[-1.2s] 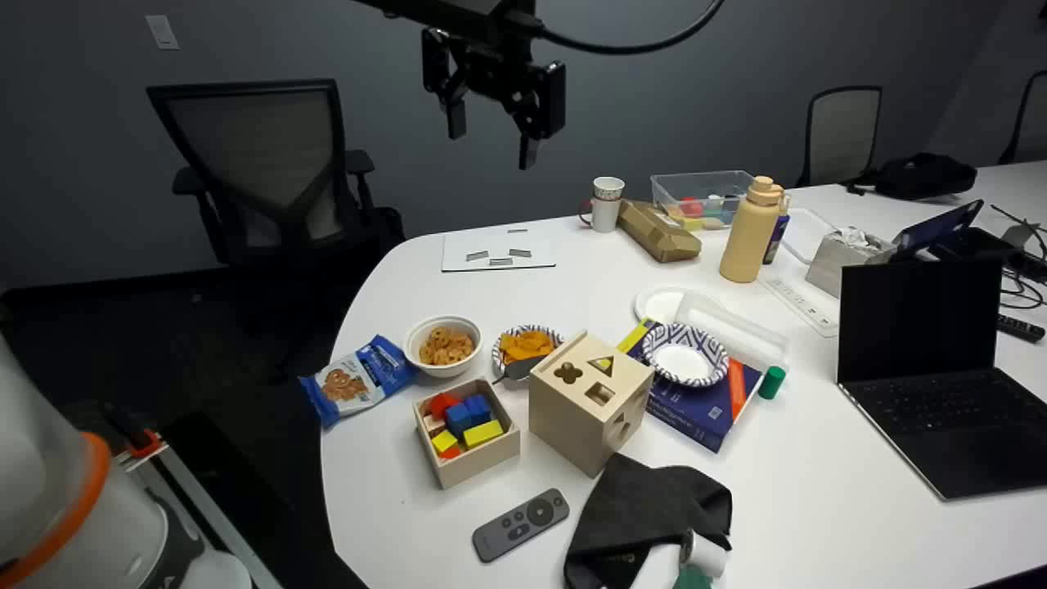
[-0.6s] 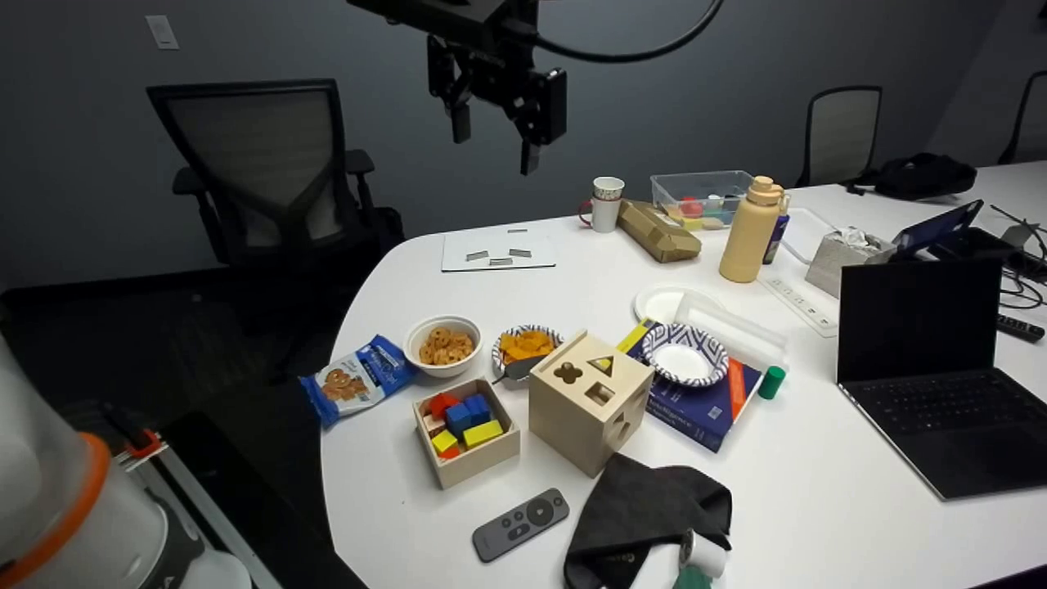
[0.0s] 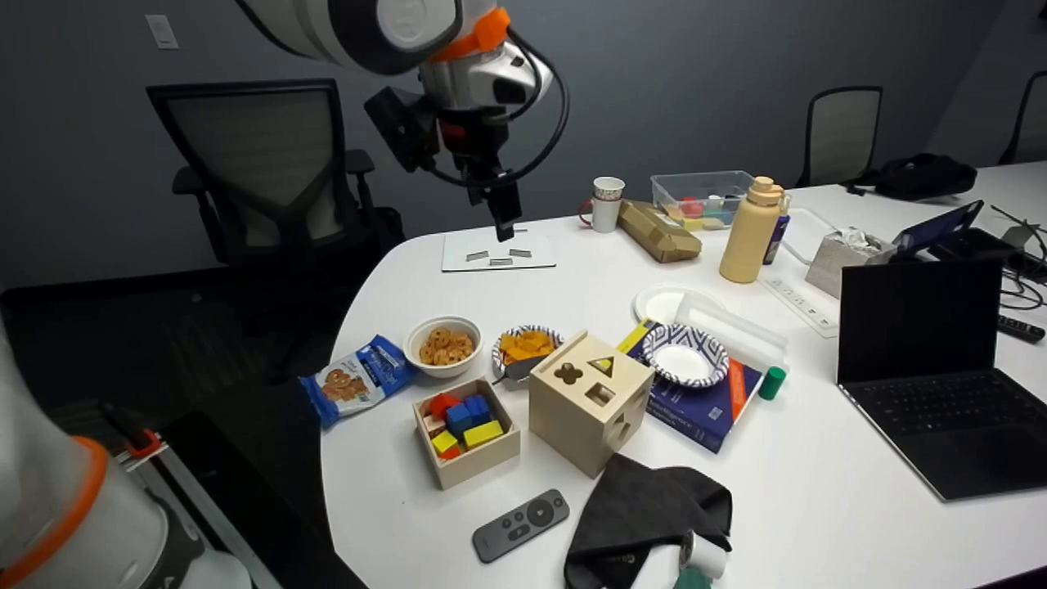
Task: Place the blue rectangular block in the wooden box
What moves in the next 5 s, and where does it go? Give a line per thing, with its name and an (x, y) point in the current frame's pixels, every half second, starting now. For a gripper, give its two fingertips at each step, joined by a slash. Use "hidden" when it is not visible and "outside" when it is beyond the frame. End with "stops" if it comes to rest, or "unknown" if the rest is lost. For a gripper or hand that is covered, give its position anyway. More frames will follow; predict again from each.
blue rectangular block: (458, 425) (458, 425) (458, 425) (458, 425) (458, 425) (458, 425) (458, 425) (458, 425) (477, 387) (496, 346) (540, 325)
gripper: (507, 238)/(480, 206) (461, 311)/(462, 272) (424, 347)/(451, 311) (441, 372)/(480, 337) (444, 388)/(485, 353) (438, 408)/(476, 371) (434, 429)/(471, 393) (446, 427)/(462, 411) (452, 412)/(465, 398) (477, 360)/(487, 345) (538, 315)/(545, 298)

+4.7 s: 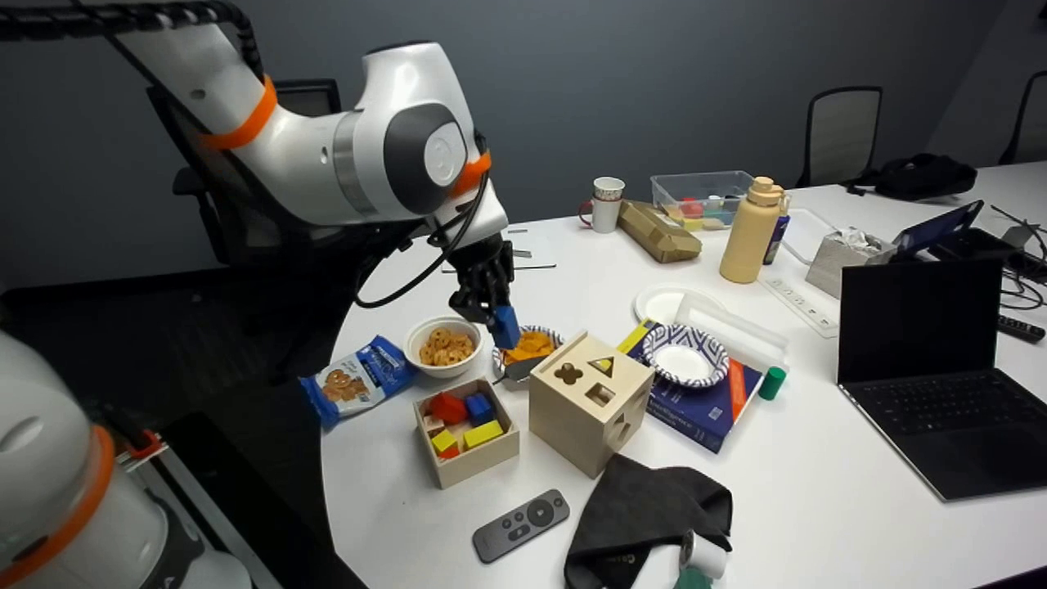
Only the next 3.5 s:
blue rectangular block: (505, 327) (567, 325) (576, 348) (592, 367) (597, 372) (597, 376) stops
gripper: (498, 330)/(506, 314) (562, 331)/(569, 313) (572, 351)/(579, 334) (589, 370)/(596, 354) (592, 375)/(601, 360) (590, 377)/(601, 363) stops

